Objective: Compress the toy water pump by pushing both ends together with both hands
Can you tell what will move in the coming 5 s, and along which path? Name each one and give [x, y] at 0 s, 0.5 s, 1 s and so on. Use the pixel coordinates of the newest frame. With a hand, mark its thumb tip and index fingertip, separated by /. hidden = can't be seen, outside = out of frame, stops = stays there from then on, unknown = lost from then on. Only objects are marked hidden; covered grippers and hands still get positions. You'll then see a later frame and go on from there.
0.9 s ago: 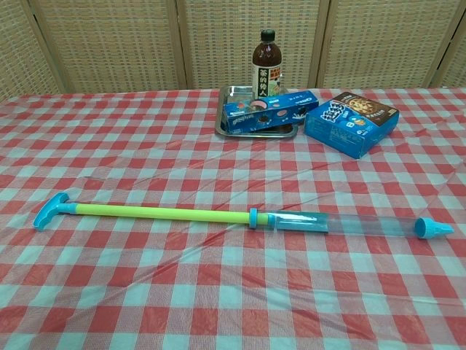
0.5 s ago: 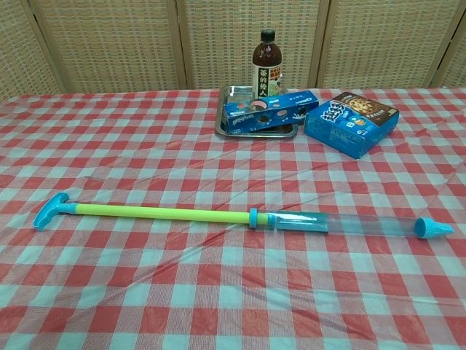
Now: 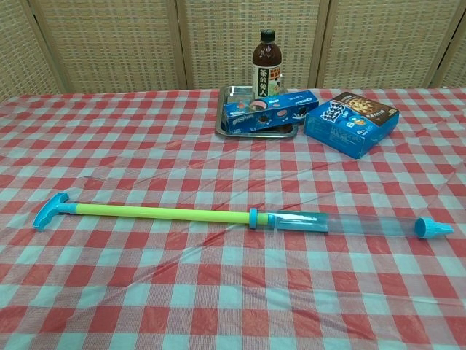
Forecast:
green and blue toy water pump: [246, 218] [246, 218] [246, 218] [246, 218] [246, 218] [246, 218] [246, 218] [245, 218] [244, 221] [242, 204] [236, 151]
left robot hand: outside outside outside [36, 210]/[57, 181] [63, 206]/[75, 189] [66, 210]/[77, 196] [72, 217]/[81, 202] [72, 218]/[80, 203] [71, 215]/[79, 202] [69, 179]/[76, 166] [82, 139]/[87, 125]

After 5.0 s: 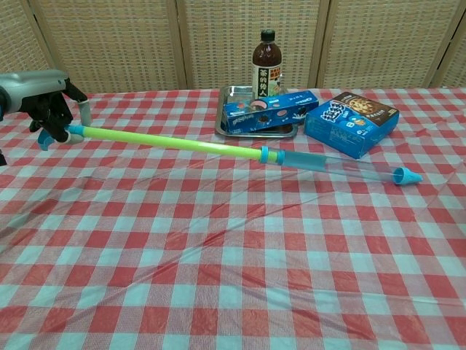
green and blue toy water pump: [236, 151] [248, 129] [254, 116] [256, 112] [260, 109] [263, 108] [261, 105] [261, 104] [262, 110] [258, 118] [245, 137]
left robot hand: [82, 139]/[87, 125] [84, 116]/[89, 102] [83, 102]/[88, 88] [80, 98]/[86, 83] [82, 97]/[86, 82] [80, 93]/[85, 79] [76, 94]/[81, 79] [91, 102]/[97, 86] [123, 112]/[129, 96] [149, 118]/[154, 103] [155, 121]/[159, 112]
right robot hand: outside outside [451, 154]/[434, 107] [444, 152]/[430, 113] [438, 147]/[426, 115] [439, 147]/[433, 120] [438, 140]/[437, 119] [418, 131]/[417, 108] [384, 134]/[382, 110] [353, 142]/[349, 117] [339, 148]/[332, 121]

